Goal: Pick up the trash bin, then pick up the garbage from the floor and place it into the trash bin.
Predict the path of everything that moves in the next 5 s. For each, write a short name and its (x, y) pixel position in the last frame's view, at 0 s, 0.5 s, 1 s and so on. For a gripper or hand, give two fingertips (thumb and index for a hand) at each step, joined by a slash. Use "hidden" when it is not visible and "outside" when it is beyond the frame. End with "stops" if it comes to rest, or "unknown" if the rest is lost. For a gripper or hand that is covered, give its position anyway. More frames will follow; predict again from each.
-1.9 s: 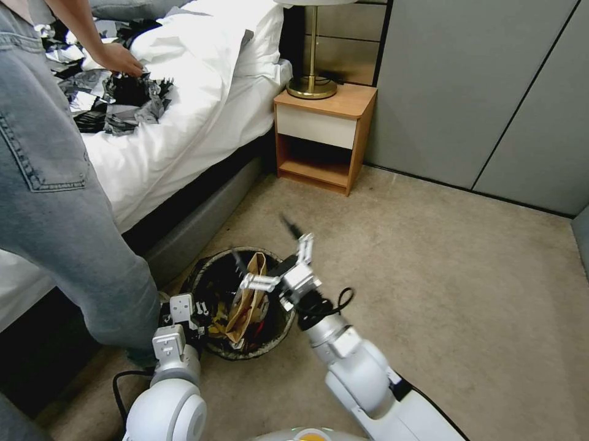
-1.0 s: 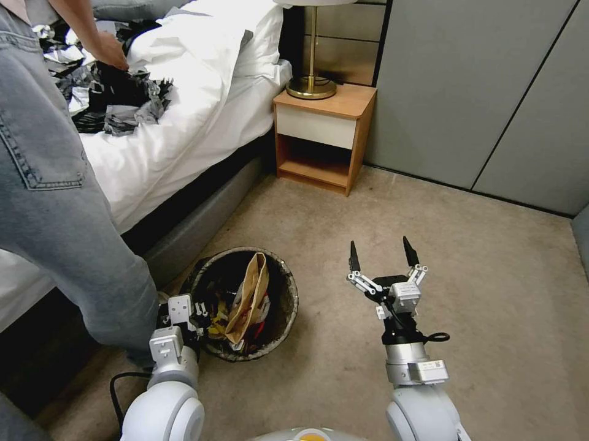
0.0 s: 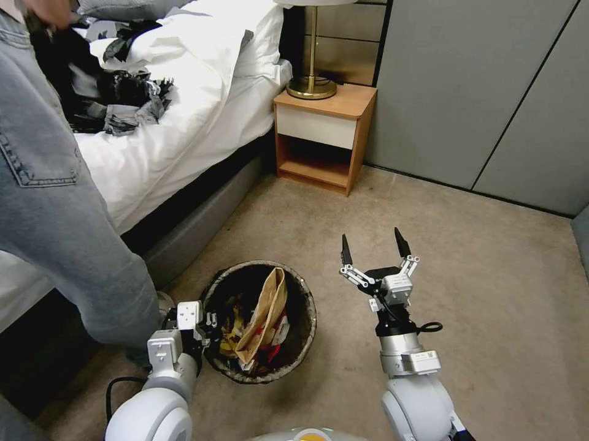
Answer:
black plastic bag: (66, 69) (44, 35) (18, 18) hidden hidden hidden hidden hidden hidden (260, 33) hidden

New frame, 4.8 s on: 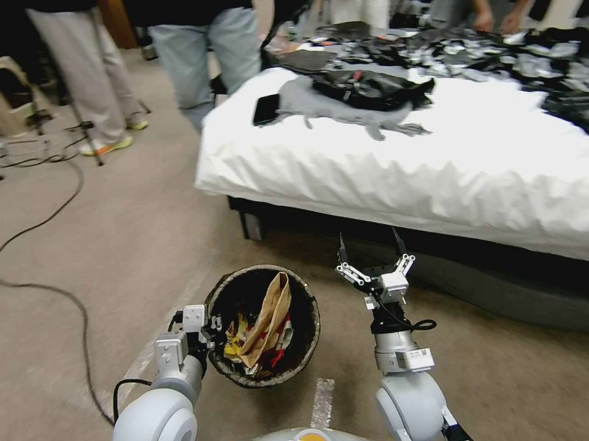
trash bin with black liner: (263, 326) (263, 326) (263, 326) (263, 324) (261, 319) (253, 315) (240, 314) (224, 314) (225, 312) (224, 302) (224, 302)
robot's left gripper: (215, 305)/(216, 305) (215, 305)/(216, 305) (215, 305)/(216, 305) (215, 304)/(215, 304) (213, 300)/(214, 300) (209, 298)/(210, 298) (192, 302)/(193, 302) (177, 315)/(178, 315) (184, 321)/(191, 318) (179, 311)/(206, 300) (171, 295)/(209, 280)
robot's right gripper: (391, 229)/(342, 235) (390, 229)/(341, 235) (391, 228)/(341, 235) (390, 229)/(341, 236) (389, 230)/(340, 237) (389, 231)/(340, 238) (390, 231)/(340, 238) (392, 230)/(341, 237) (388, 232)/(337, 241) (380, 236)/(330, 246) (376, 237)/(327, 249)

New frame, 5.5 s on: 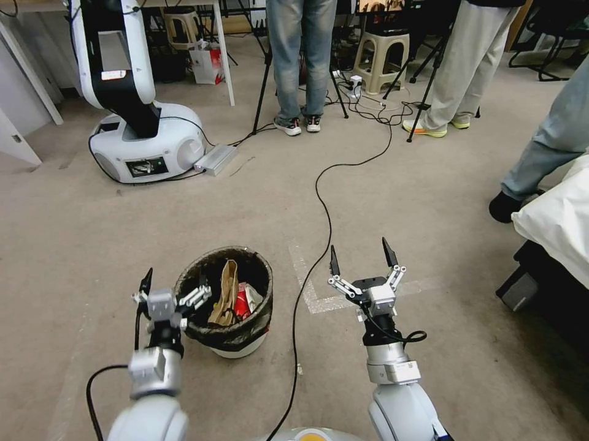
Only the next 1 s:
human hand on the right: outside (537, 82)/(525, 86) (505, 78)/(494, 83)
robot's left gripper: (152, 270)/(200, 264) (151, 291)/(203, 287) (150, 292)/(202, 288)

